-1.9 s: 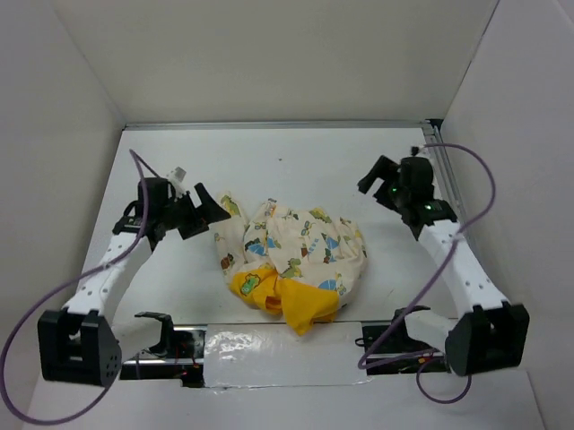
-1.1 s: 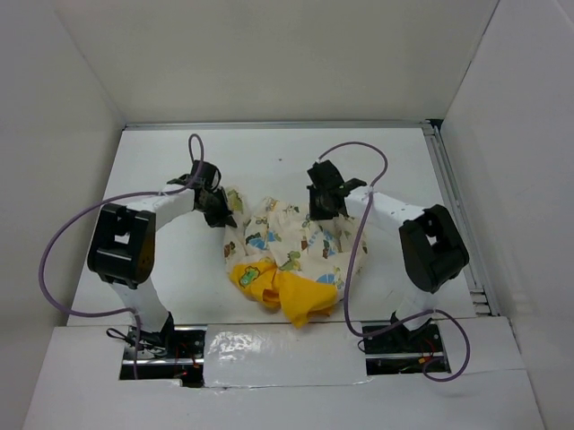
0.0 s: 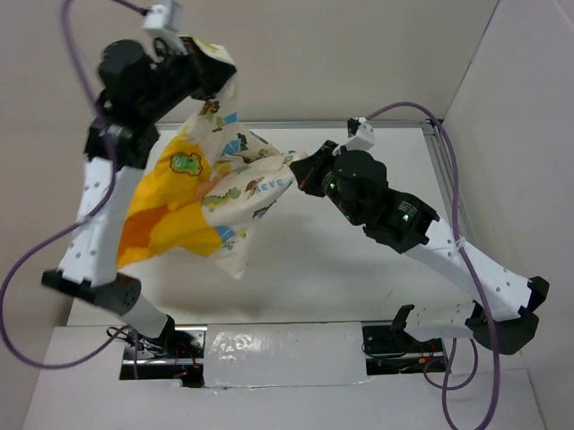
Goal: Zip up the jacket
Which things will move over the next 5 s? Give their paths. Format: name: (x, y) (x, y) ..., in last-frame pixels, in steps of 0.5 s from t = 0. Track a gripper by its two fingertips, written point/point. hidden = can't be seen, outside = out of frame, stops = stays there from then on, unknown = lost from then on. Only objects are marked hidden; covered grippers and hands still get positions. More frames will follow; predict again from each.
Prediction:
cream patterned jacket with yellow hood: (206, 181) (267, 214) (284, 224) (284, 218) (283, 214) (284, 211) (298, 188) (301, 188) stops
robot's left gripper: (236, 67)/(236, 67) (288, 167)/(310, 168) (250, 238)/(272, 236) (264, 225)/(285, 218) (244, 188)/(265, 181) (225, 219)/(249, 212) (232, 242)/(250, 234) (239, 237)/(260, 230) (232, 245)/(254, 239) (224, 254)/(247, 242) (218, 254)/(240, 240)
robot's right gripper: (294, 163)/(294, 163) (311, 235)/(339, 246) (329, 178)/(356, 190) (326, 211)/(347, 220) (322, 226)/(344, 234) (311, 225)/(329, 233) (352, 176)/(357, 178) (311, 210)/(330, 214) (301, 233)/(301, 233) (281, 248)/(282, 248) (254, 252)/(282, 246)

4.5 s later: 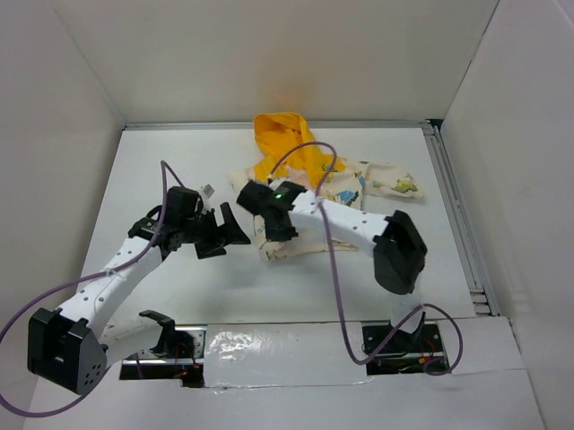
cream patterned jacket with yellow hood: (306, 190) (304, 191) (304, 191) (304, 191) (303, 192) (302, 193) (301, 194) (300, 196) (298, 203) (289, 210) (287, 210)
robot's left gripper: (226, 251)/(249, 241) (217, 255)/(239, 240) (258, 249)/(285, 245) (264, 262)/(289, 261) (274, 258)/(277, 258) (276, 260)/(276, 260) (266, 253)/(266, 253) (259, 256)/(259, 256) (255, 255)/(255, 255) (250, 259)/(250, 259) (245, 260)/(245, 260)
robot's right gripper: (284, 239)/(284, 239) (257, 258)/(284, 252) (314, 227)/(341, 236) (340, 226)/(365, 240) (340, 230)/(364, 244) (334, 233)/(359, 242) (322, 226)/(346, 231) (329, 237)/(332, 237) (297, 241)/(300, 241) (263, 246)/(285, 242) (264, 264)/(282, 265)

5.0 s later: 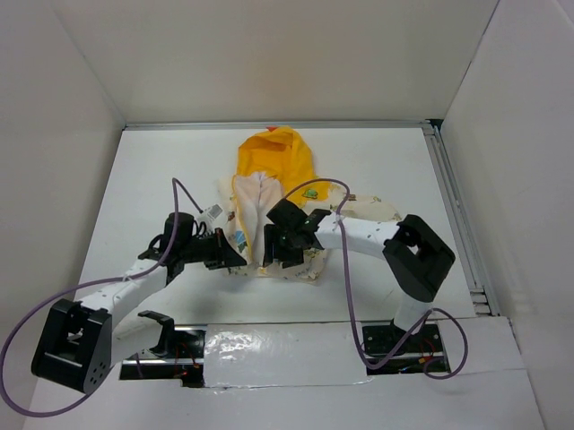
cream patterned jacket with yellow hood: (287, 210) (286, 210) (286, 211) (286, 211) (286, 214) (288, 217) (288, 218) (289, 222) stops
robot's left gripper: (245, 261)/(245, 261) (241, 263)/(241, 263) (242, 265)/(242, 265) (250, 245)/(250, 245) (262, 226)/(262, 226) (273, 247)/(273, 247) (267, 244)/(267, 244) (279, 205)/(279, 205) (283, 215)/(283, 215) (280, 220)/(280, 220) (277, 223)/(277, 223)
robot's right gripper: (264, 265)/(282, 266) (261, 262)/(276, 265) (271, 262)/(271, 262) (273, 229)/(273, 229) (278, 234)/(278, 234) (283, 223)/(283, 223) (295, 220)/(295, 220) (300, 217)/(300, 217) stops

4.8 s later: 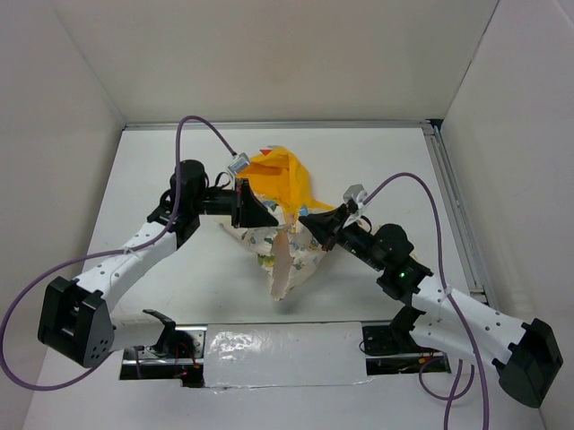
cream patterned jacket with yellow hood: (290, 222) (290, 227) (291, 232) (290, 236) (290, 233) (288, 226) (286, 222) stops
robot's left gripper: (278, 221)/(278, 221) (277, 224)/(277, 224) (266, 240)/(266, 240) (247, 276)/(247, 276) (247, 283)/(247, 283) (247, 288)/(247, 288) (249, 289)/(249, 289) (248, 289)/(248, 289) (248, 290)/(248, 290) (248, 288)/(248, 288) (266, 247)/(266, 247)
robot's right gripper: (300, 216)/(300, 216) (297, 218)/(297, 218) (284, 238)/(284, 238) (273, 291)/(295, 282) (300, 304)/(308, 302) (307, 279)/(323, 278) (285, 270)/(306, 266) (279, 257)/(295, 257) (279, 267)/(291, 266) (284, 262)/(284, 262) (289, 249)/(289, 249)

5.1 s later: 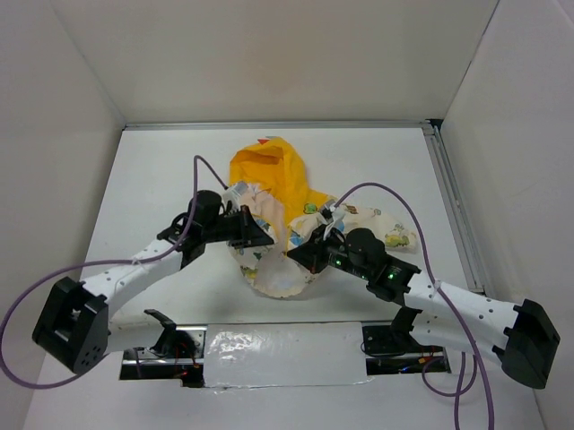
cream patterned jacket with yellow hood: (289, 221) (294, 222) (297, 222) (297, 226) (297, 229) stops
robot's left gripper: (273, 241)/(273, 241) (289, 243)/(289, 243) (288, 253)/(288, 253) (289, 229)/(289, 229) (296, 224)/(296, 224) (294, 228)/(294, 228) (289, 238)/(289, 238) stops
robot's right gripper: (289, 251)/(289, 251) (297, 244)/(297, 244) (304, 228)/(304, 228) (311, 232)/(311, 232) (313, 227)/(313, 227) (310, 234)/(310, 234) (308, 234)/(308, 234) (306, 236)/(306, 236) stops

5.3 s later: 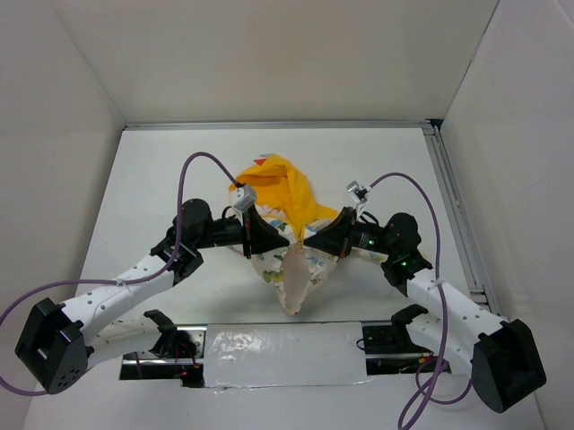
robot's left gripper: (289, 240)/(289, 240) (289, 240)/(289, 240) (289, 240)/(289, 240) (289, 241)/(289, 241) (286, 239)/(286, 239) (287, 241)/(287, 241) (287, 246)/(287, 246) (289, 259)/(289, 259) (287, 270)/(287, 270) (287, 276)/(287, 276) (282, 277)/(282, 277)
robot's right gripper: (304, 239)/(304, 239) (304, 240)/(304, 240) (304, 240)/(304, 240) (303, 239)/(303, 239) (303, 241)/(303, 241) (303, 240)/(303, 240) (301, 238)/(301, 238) (300, 242)/(300, 242) (299, 250)/(299, 250) (296, 254)/(301, 253) (292, 259)/(311, 251)

